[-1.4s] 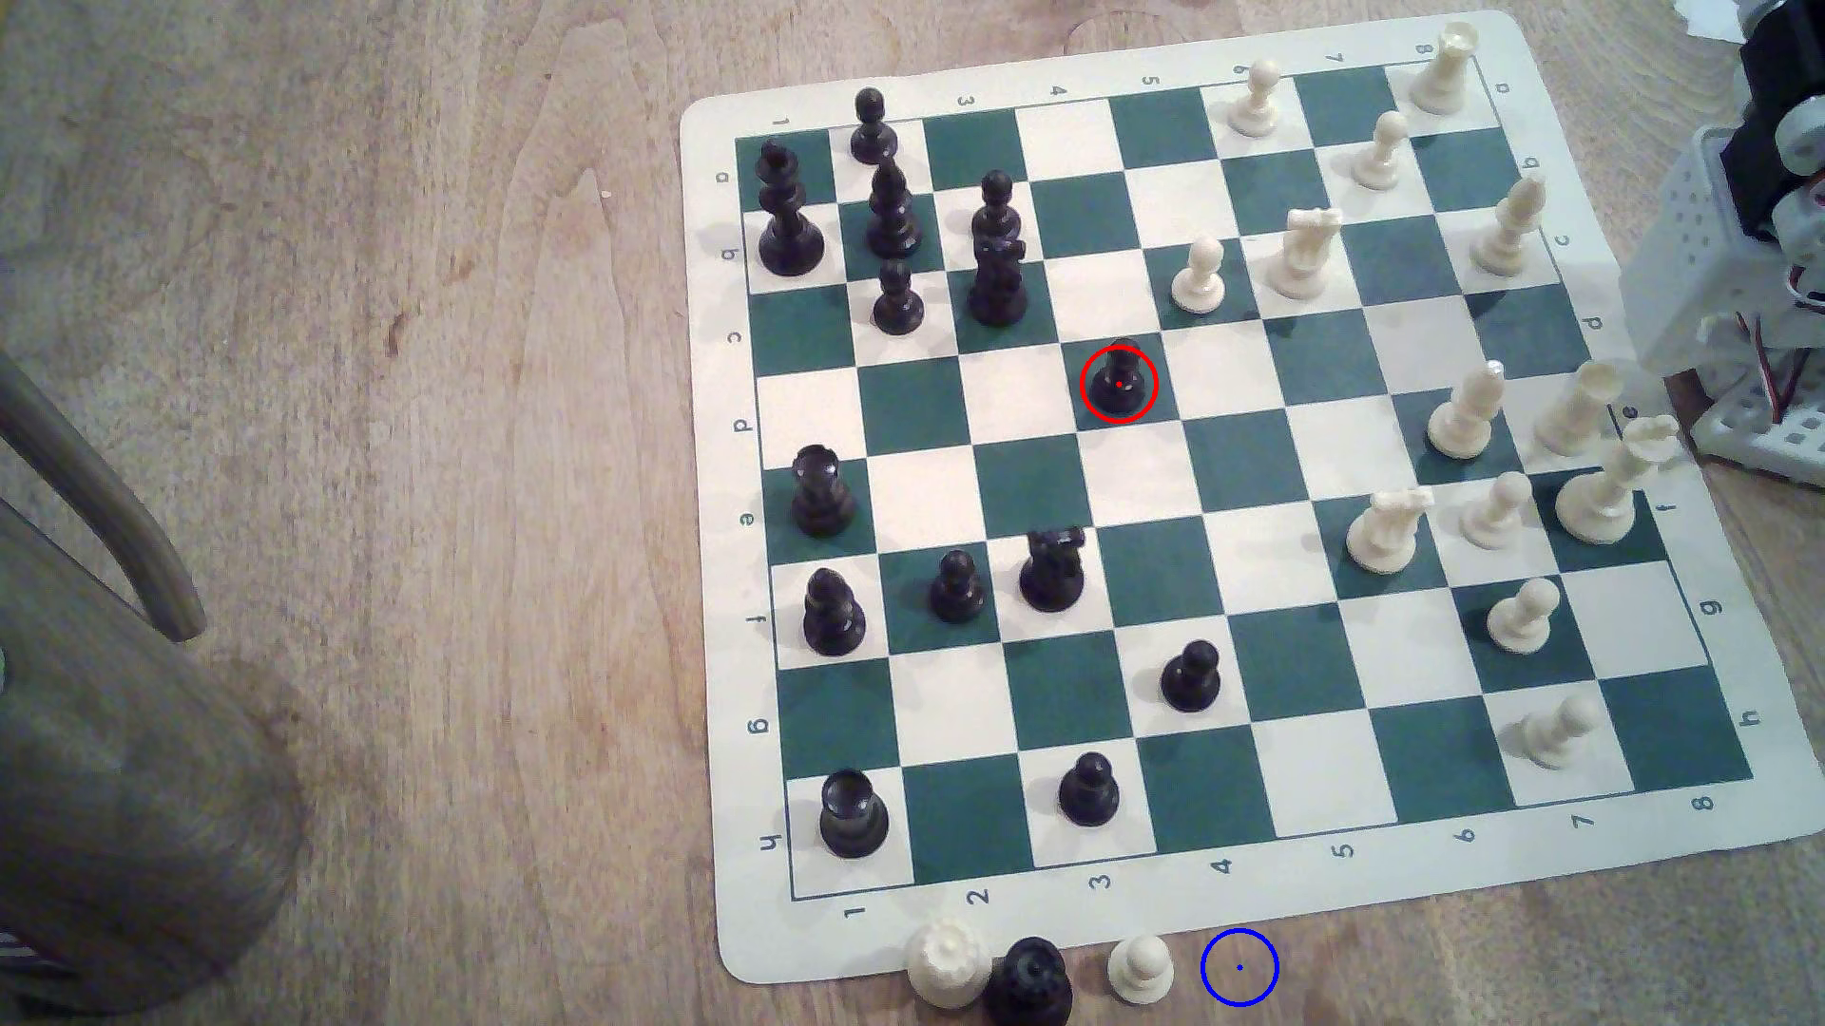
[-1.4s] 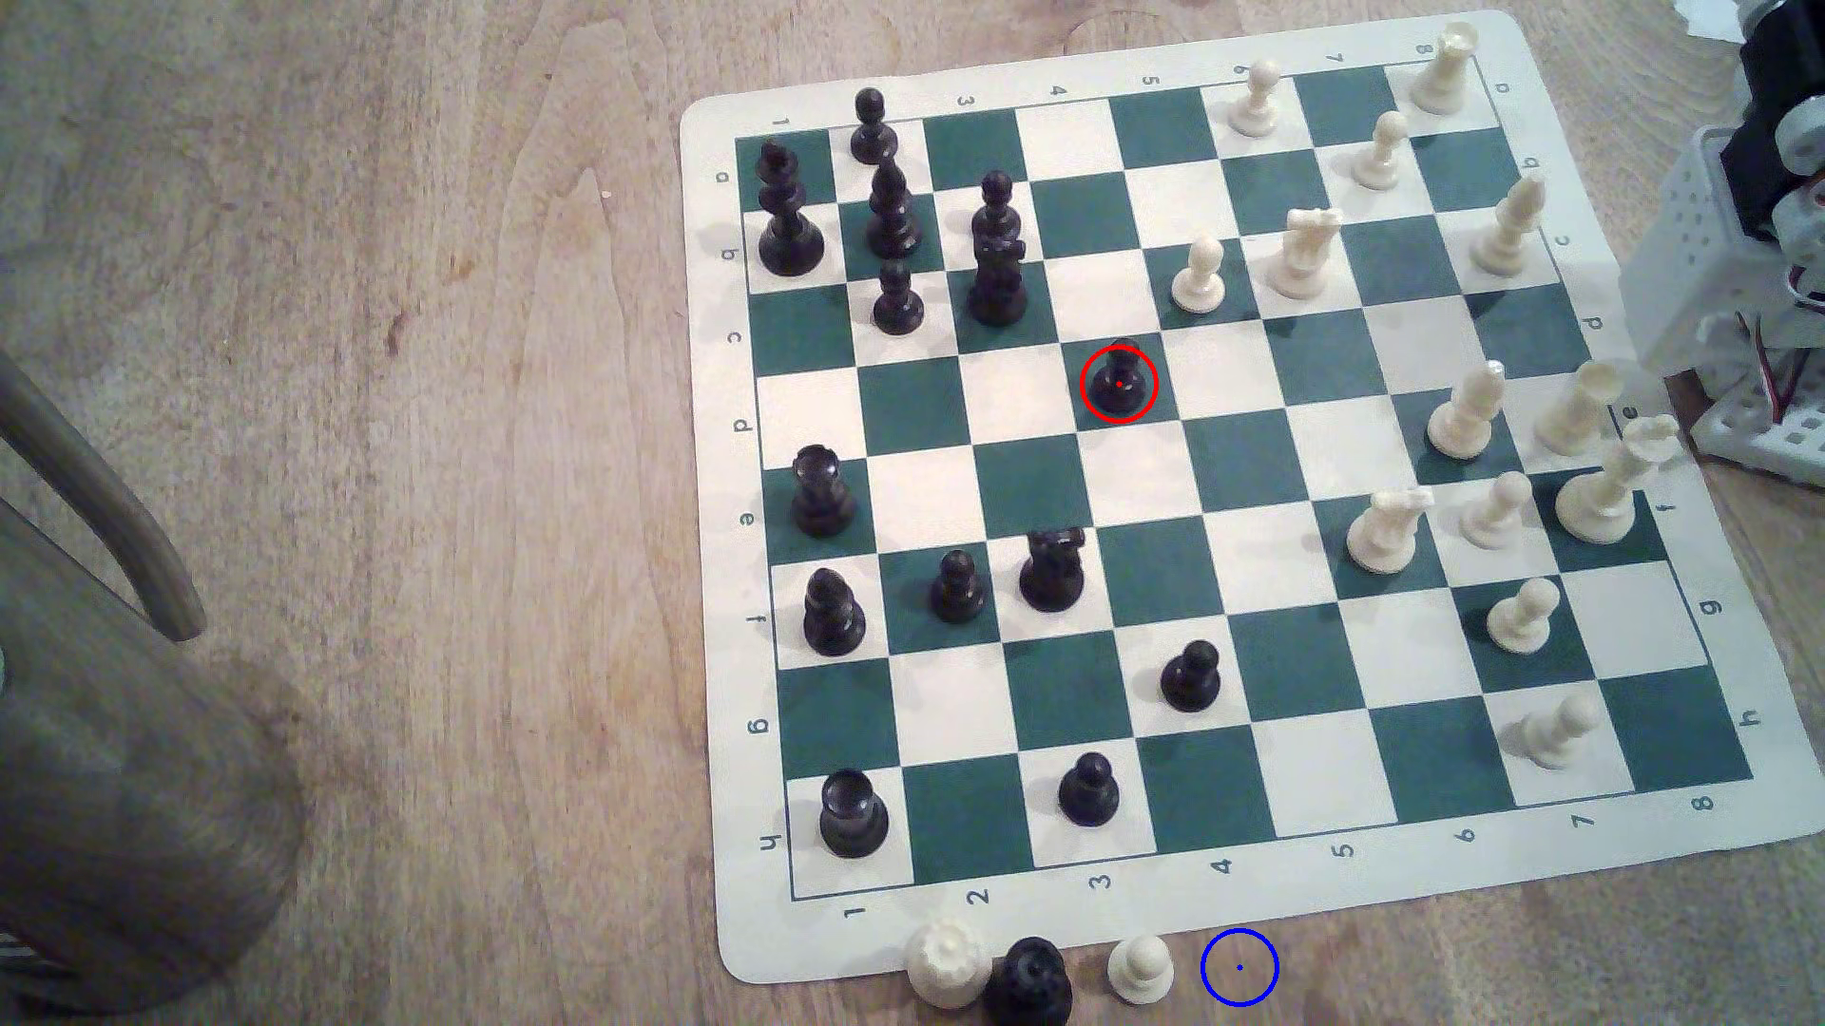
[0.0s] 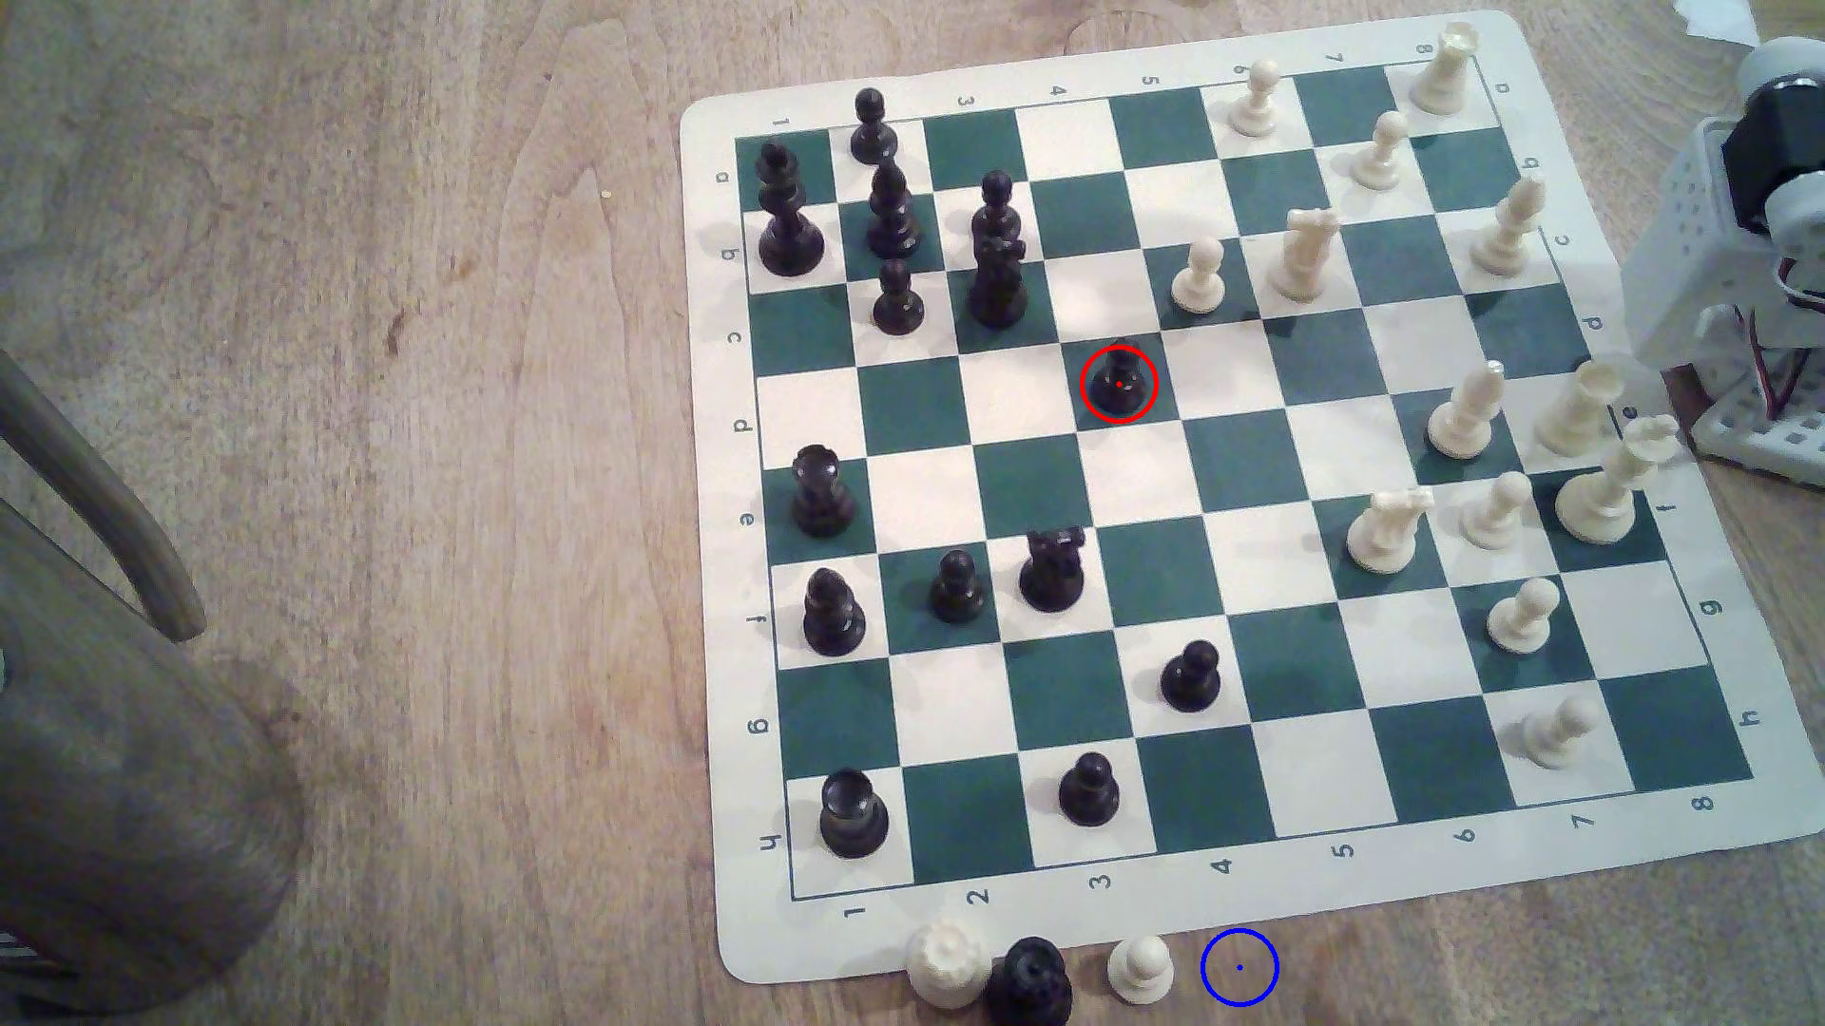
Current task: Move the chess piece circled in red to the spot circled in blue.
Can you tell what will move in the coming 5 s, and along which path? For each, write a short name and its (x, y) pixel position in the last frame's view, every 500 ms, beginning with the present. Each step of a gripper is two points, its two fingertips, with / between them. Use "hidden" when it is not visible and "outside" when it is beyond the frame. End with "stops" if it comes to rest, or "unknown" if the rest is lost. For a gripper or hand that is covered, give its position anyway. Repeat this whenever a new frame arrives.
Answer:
black pawn: (1121, 379) (1121, 379) (1121, 379) (1121, 379) (1121, 379) (1121, 379) (1121, 379) (1121, 379) (1118, 388) (1201, 671) (1256, 869)
gripper: outside outside (1163, 203)/(1164, 144) (1111, 326)/(1116, 258) (1093, 368)/(1097, 319) (1093, 400)/(1096, 353) (1098, 416)/(1100, 377) (1093, 414)/(1095, 393) (1086, 435)/(1086, 420) (1178, 713)/(1170, 695) (1341, 1005)/(1326, 986)

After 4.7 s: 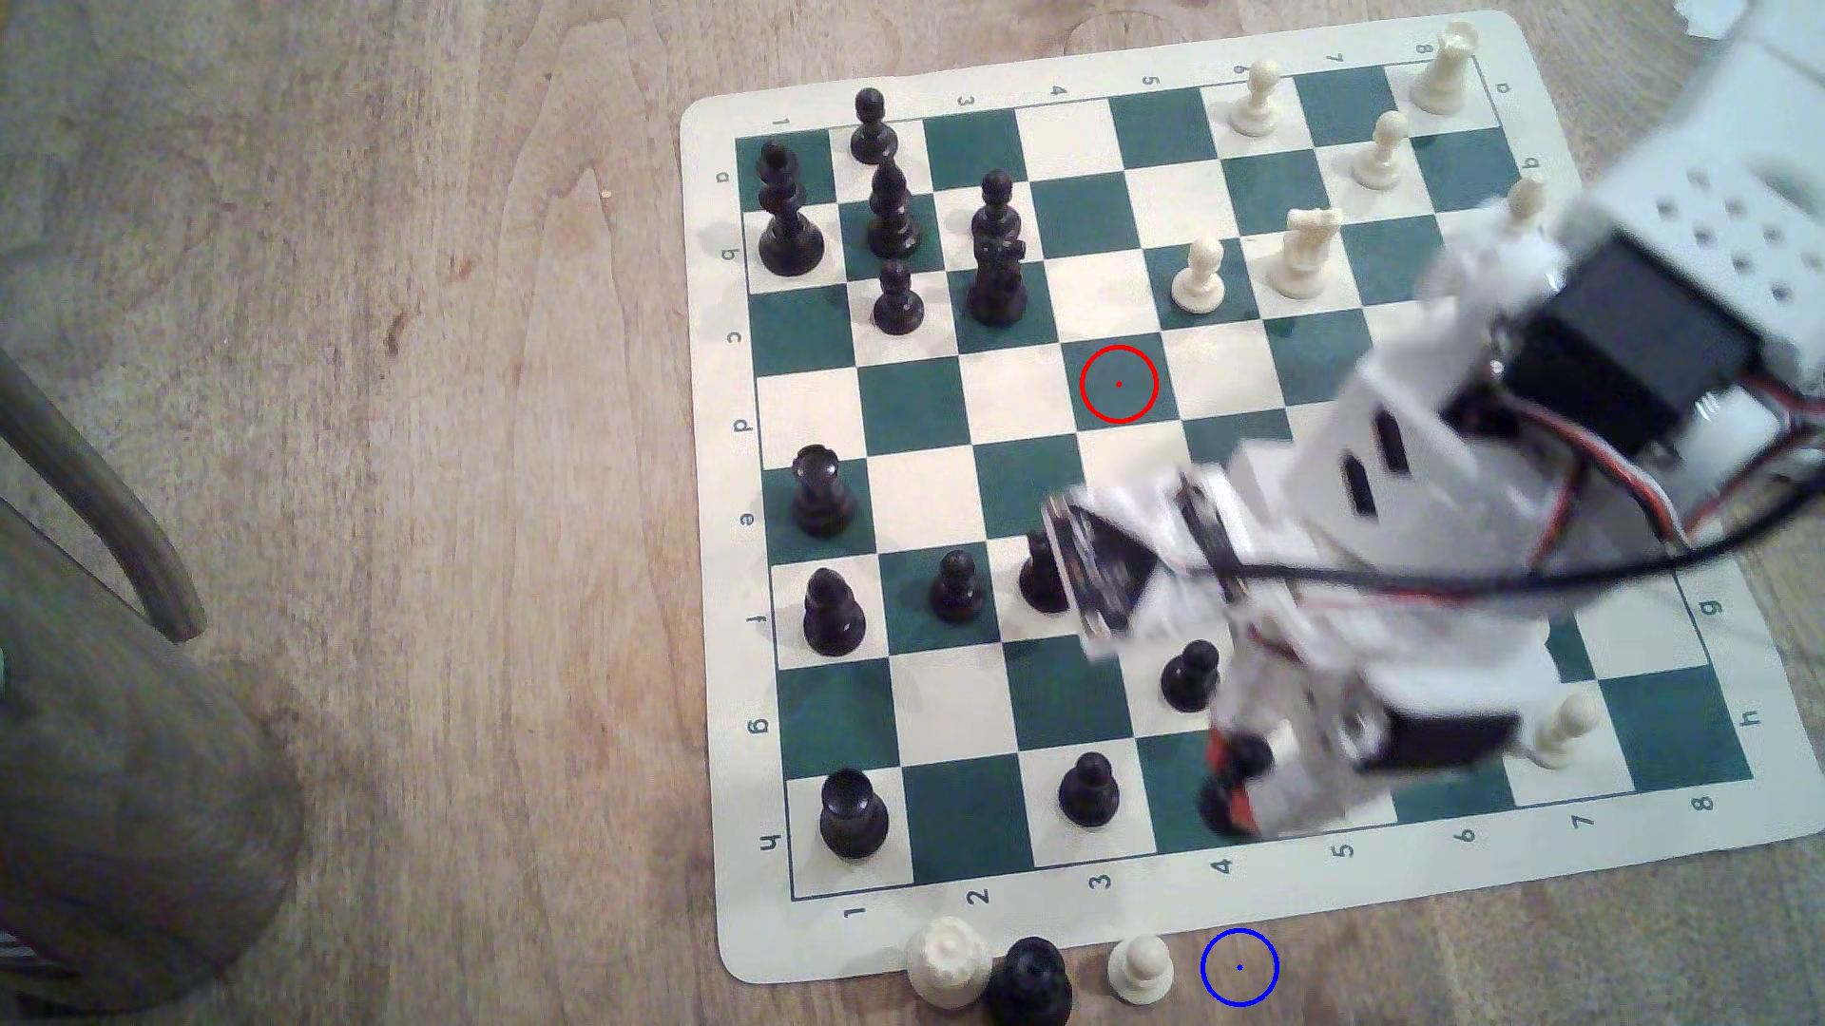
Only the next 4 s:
black pawn: (1235, 784) (1270, 926) (1259, 950) (1225, 929) (1238, 953) stops
gripper: (1252, 840)/(1240, 820) (1315, 1024)/(1301, 1008) outside/(1290, 1011) (1239, 996)/(1226, 979) outside/(1266, 1009) (1283, 1022)/(1270, 1004) (1265, 998)/(1197, 899) (1169, 783)/(1105, 670) (1167, 336)/(1157, 300)

